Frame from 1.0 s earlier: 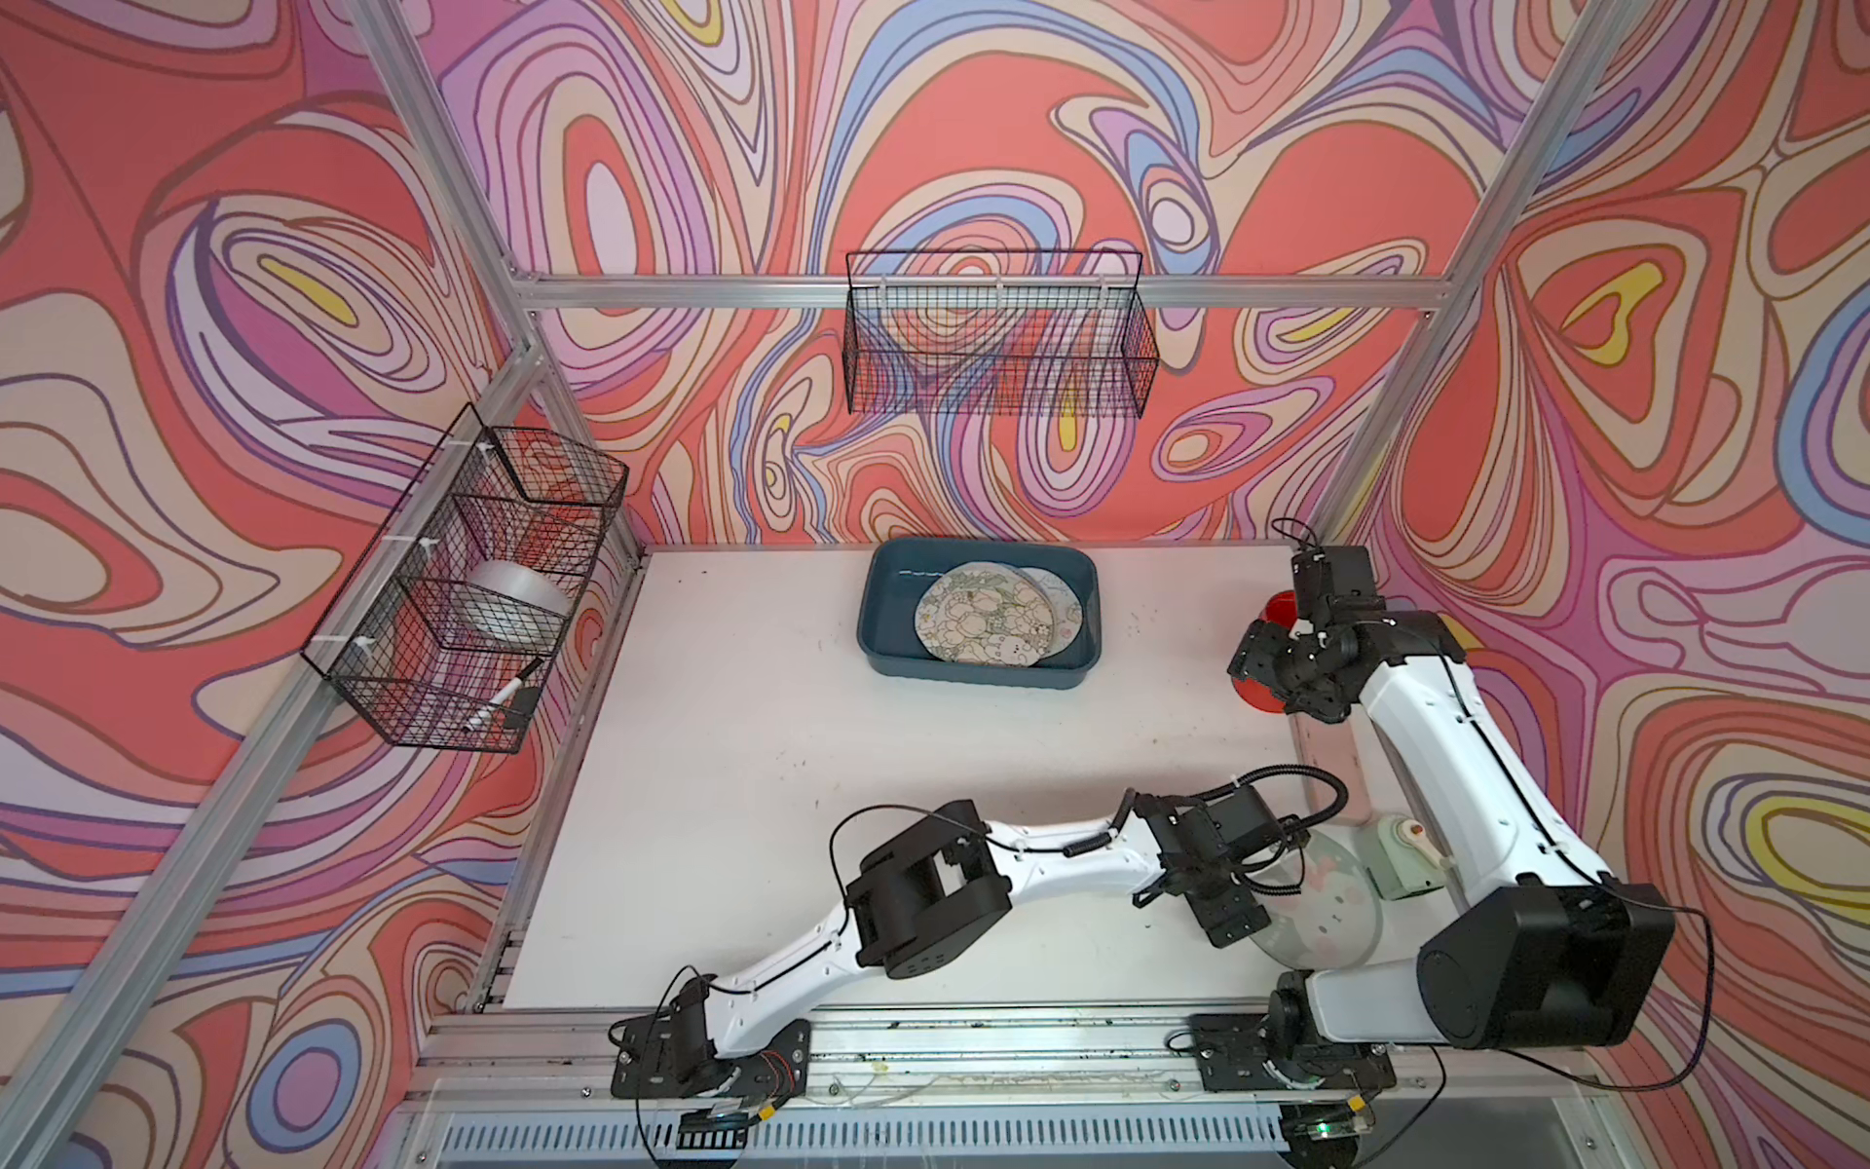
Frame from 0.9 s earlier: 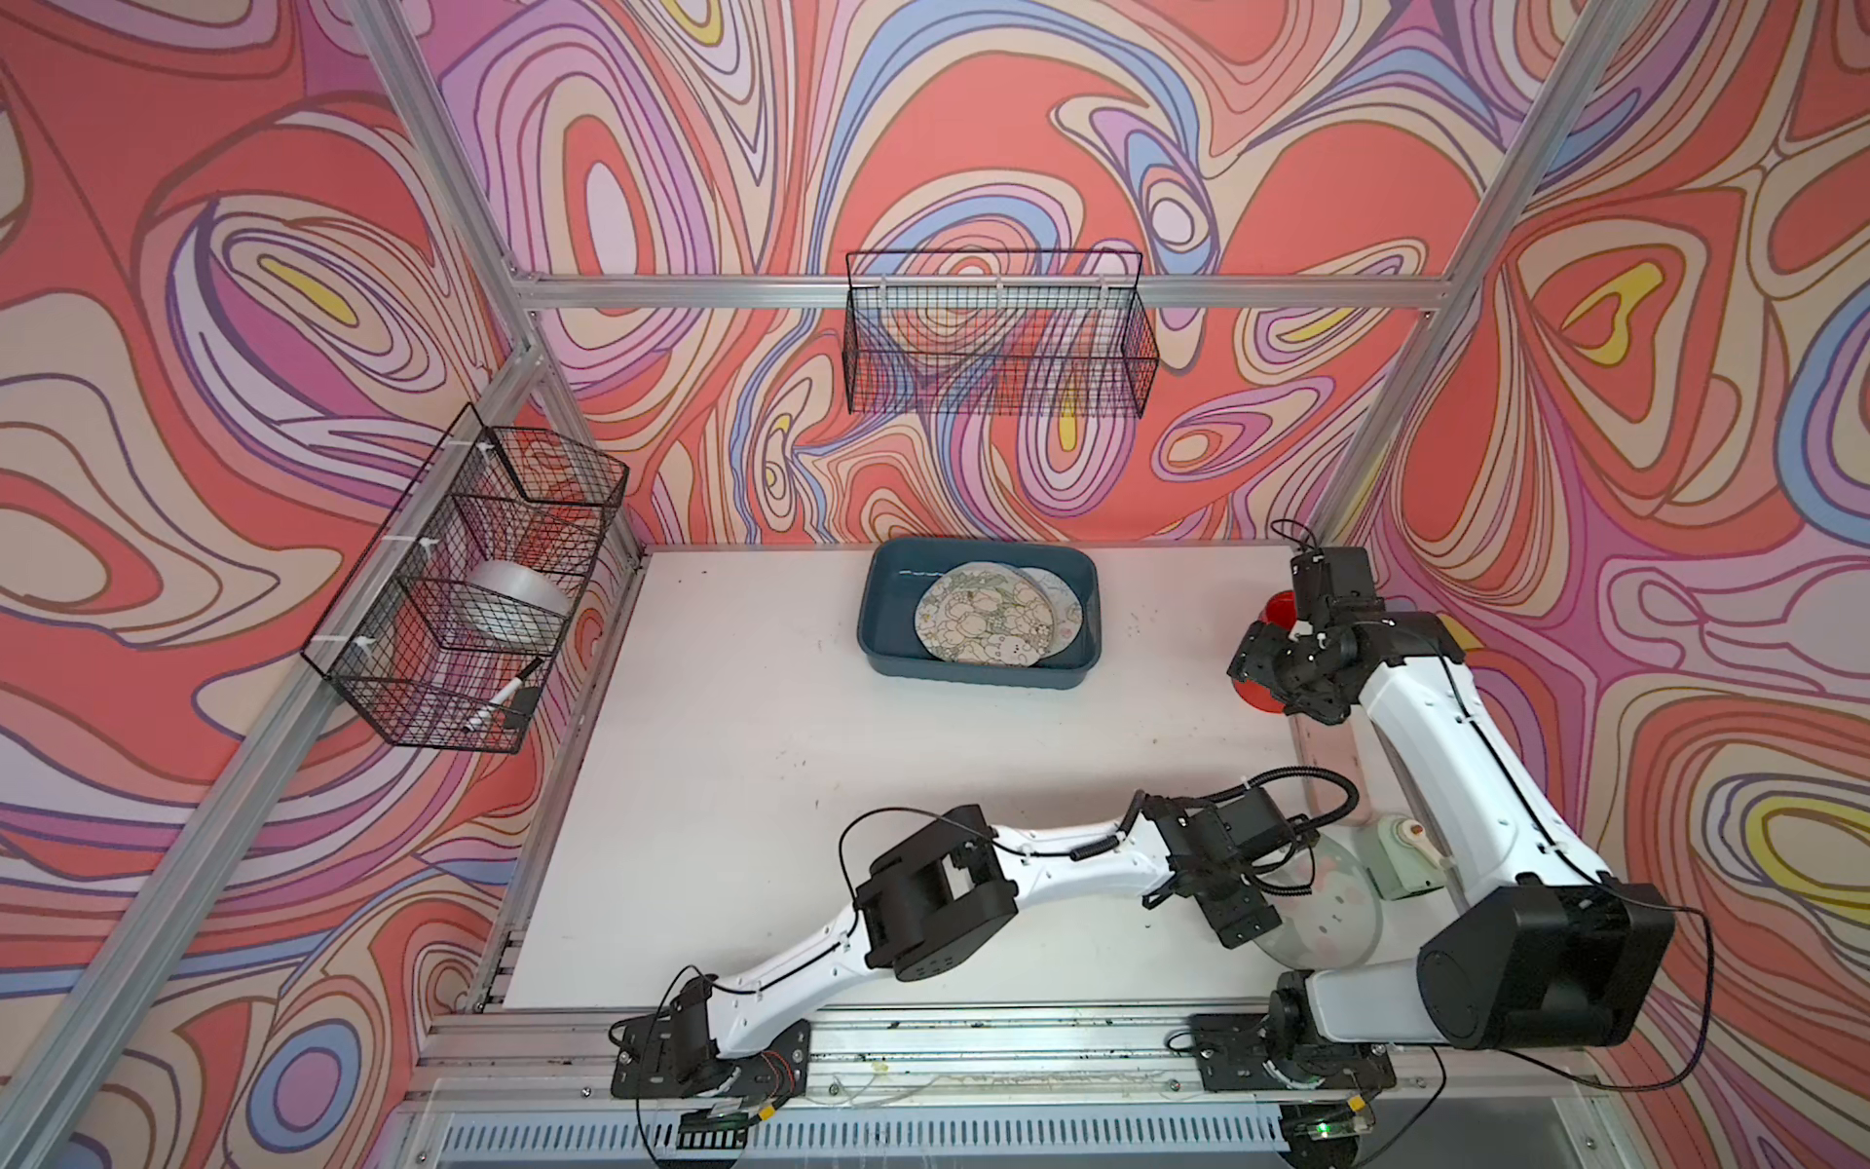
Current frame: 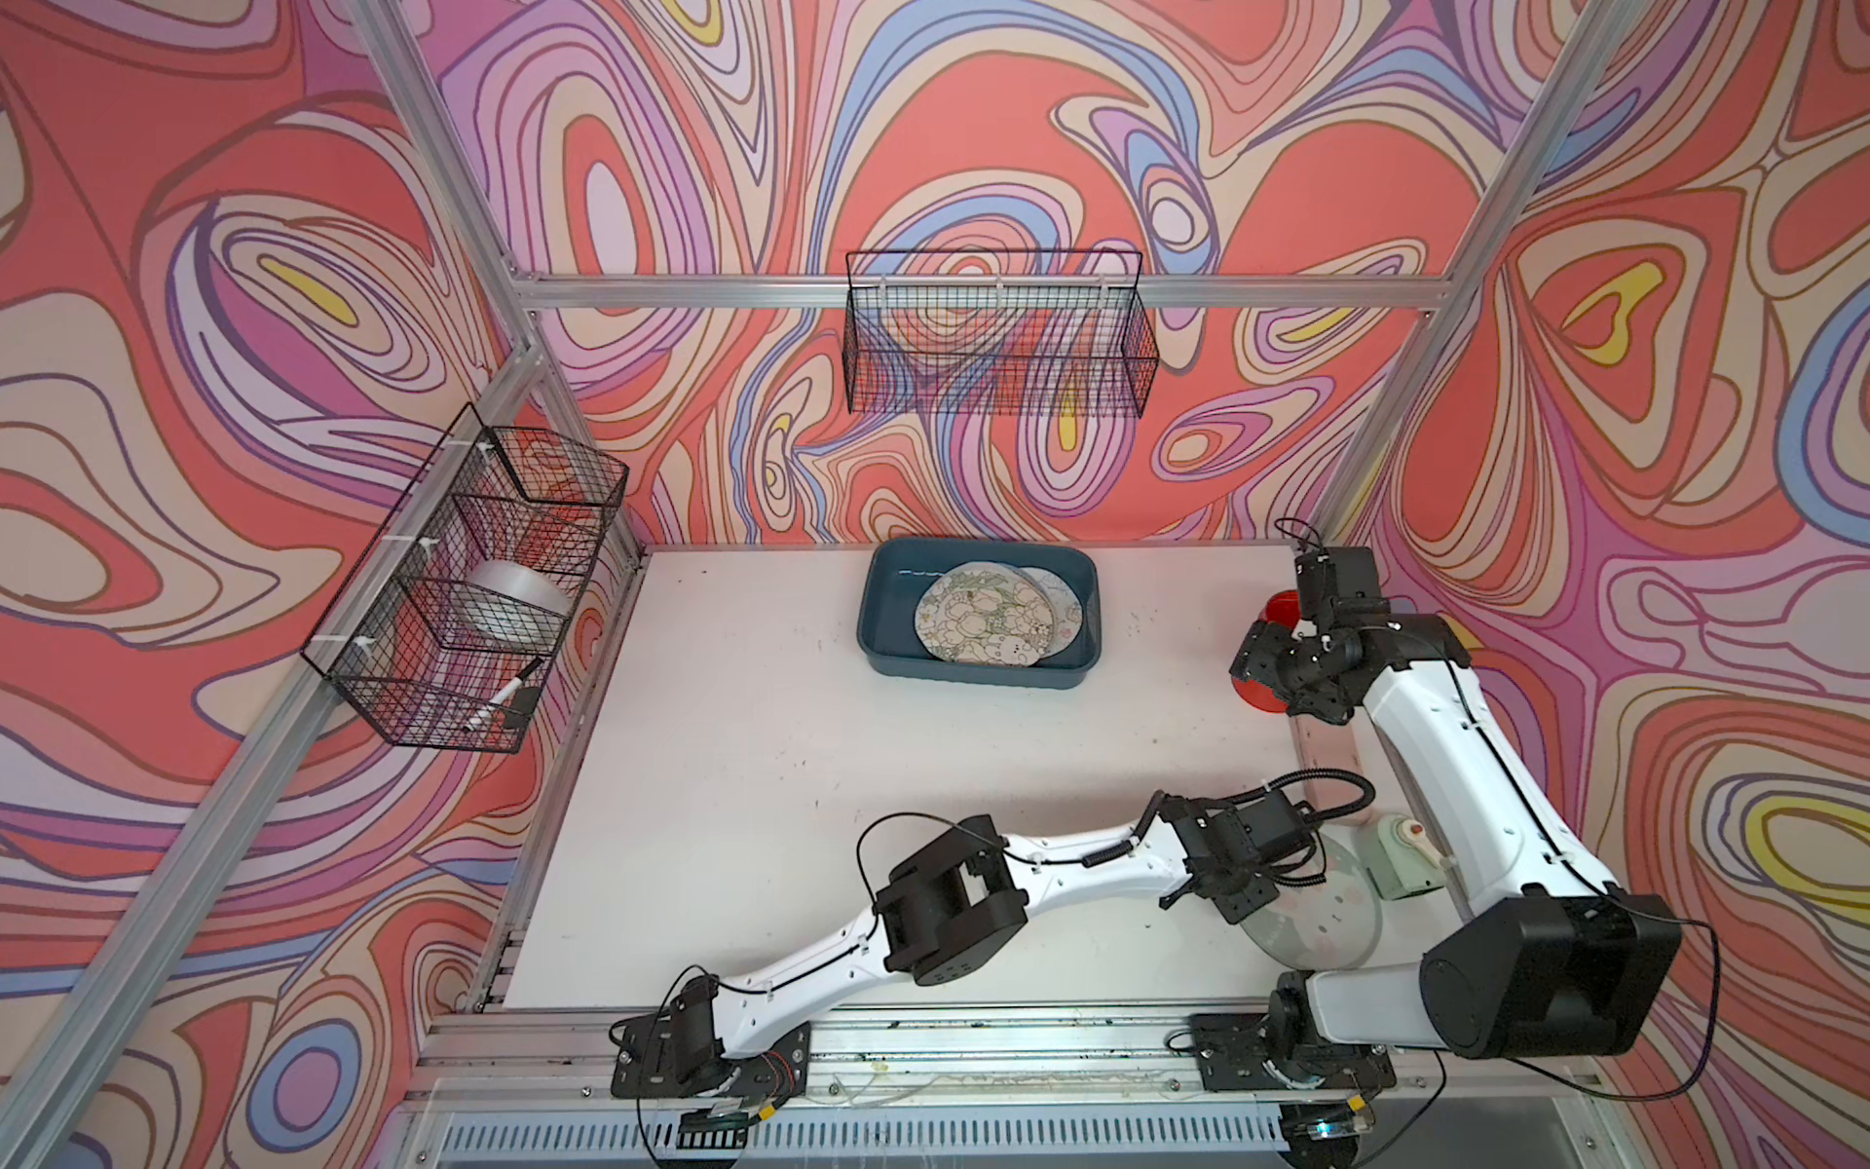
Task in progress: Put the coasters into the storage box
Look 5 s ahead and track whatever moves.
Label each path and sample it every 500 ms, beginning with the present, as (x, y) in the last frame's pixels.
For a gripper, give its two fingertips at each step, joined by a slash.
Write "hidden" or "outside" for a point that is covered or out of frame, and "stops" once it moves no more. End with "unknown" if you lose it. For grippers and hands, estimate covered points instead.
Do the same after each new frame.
round pale green bunny coaster: (1312, 900) (1312, 900) (1242, 866) (1166, 822) (1107, 769) (1076, 701) (1053, 623) (1021, 613) (994, 617) stops
robot's left gripper: (1235, 872)/(1251, 894) (1246, 890)/(1247, 892) (1213, 878)/(1215, 880) (1102, 804)/(1104, 806) (1075, 750)/(1077, 752) (1066, 694)/(1068, 696) (1051, 593)/(1054, 594) (1014, 594)/(1015, 595) (963, 619)/(964, 619) (918, 620)/(976, 642) (875, 627)/(943, 649)
robot's right gripper: (1243, 664)/(1301, 693) (1243, 667)/(1301, 697) (1240, 666)/(1297, 696) (1229, 655)/(1286, 682) (1201, 682)/(1255, 706) (1154, 687)/(1204, 705) (1162, 693)/(1215, 713) (1159, 693)/(1211, 714) (1157, 691)/(1209, 711) (1160, 675)/(1214, 691) (1169, 667)/(1239, 680)

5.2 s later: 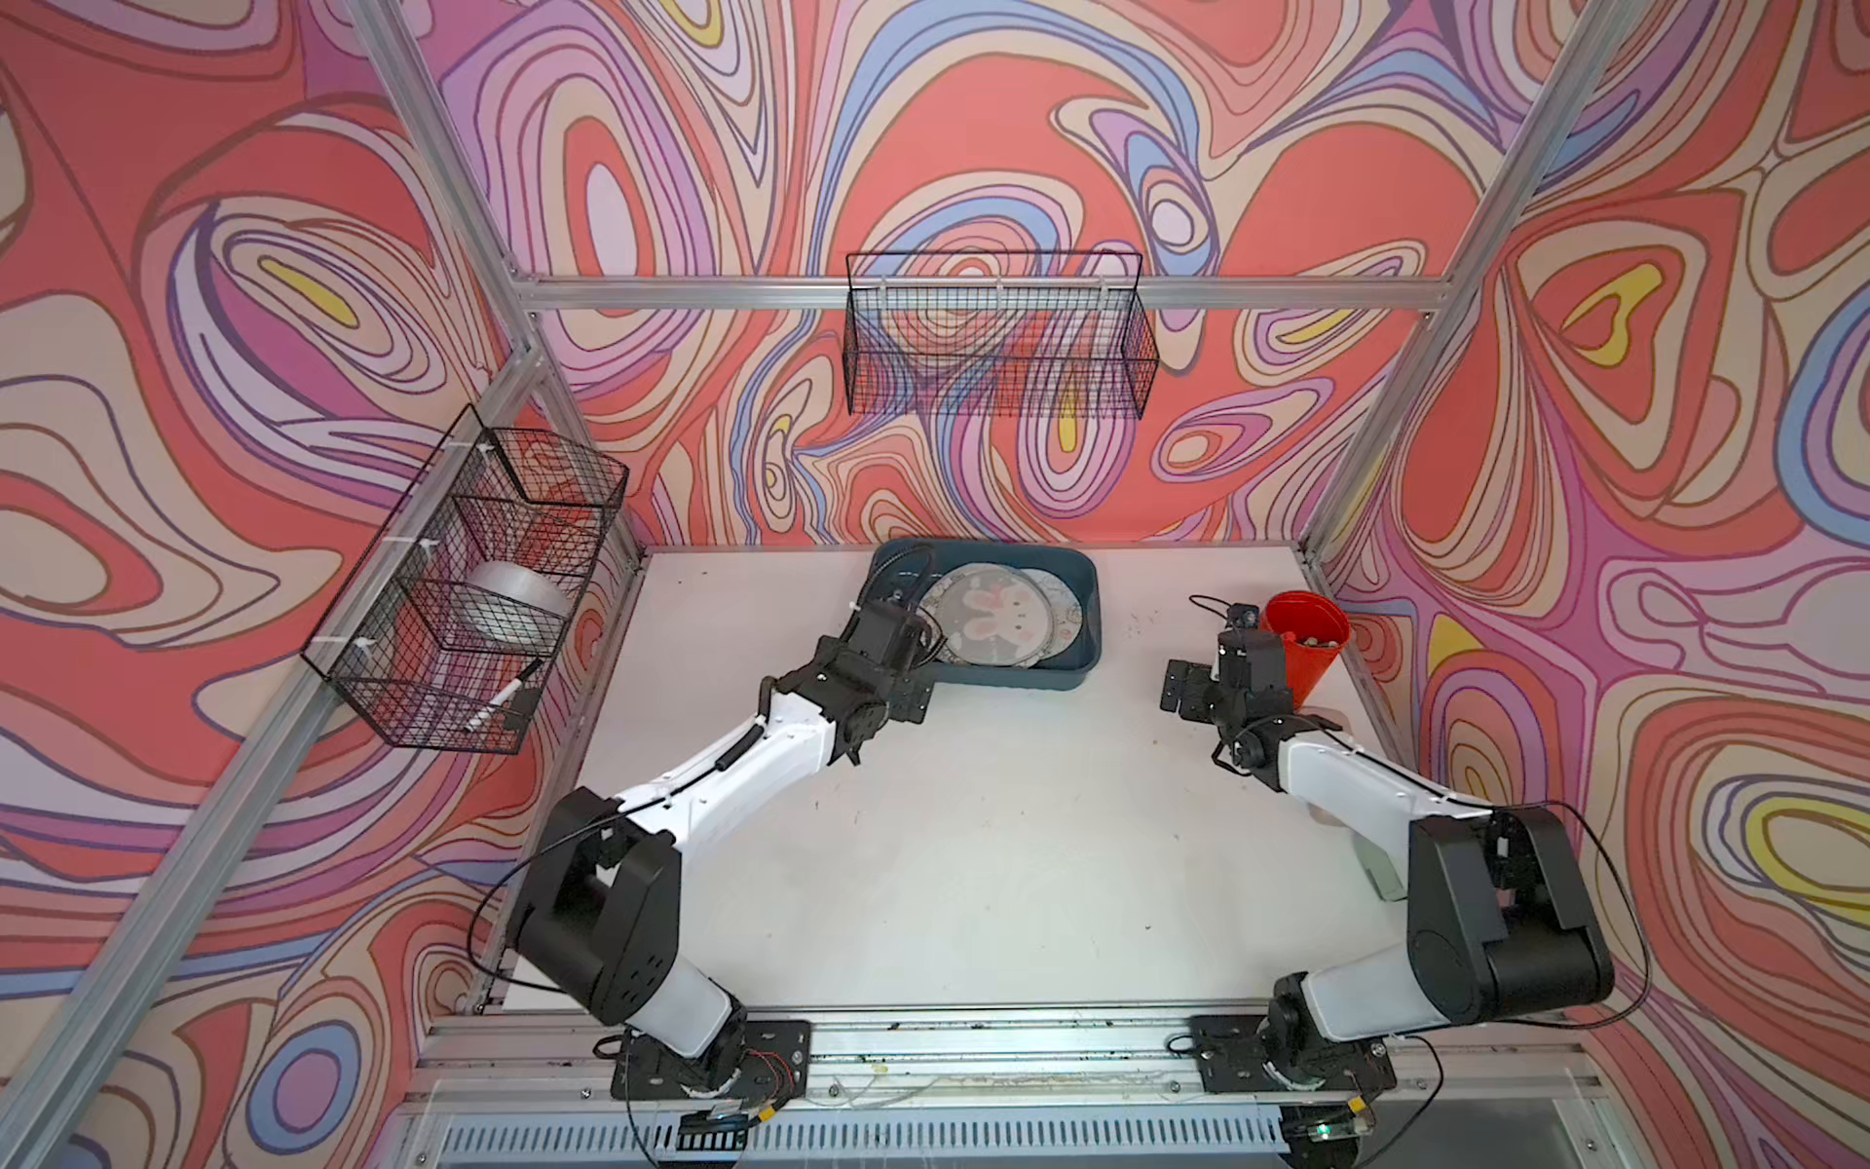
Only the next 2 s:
robot's left gripper: (842, 655)/(912, 676) (736, 701)/(813, 704) (721, 731)/(794, 732) (694, 728)/(766, 719) (705, 714)/(777, 707)

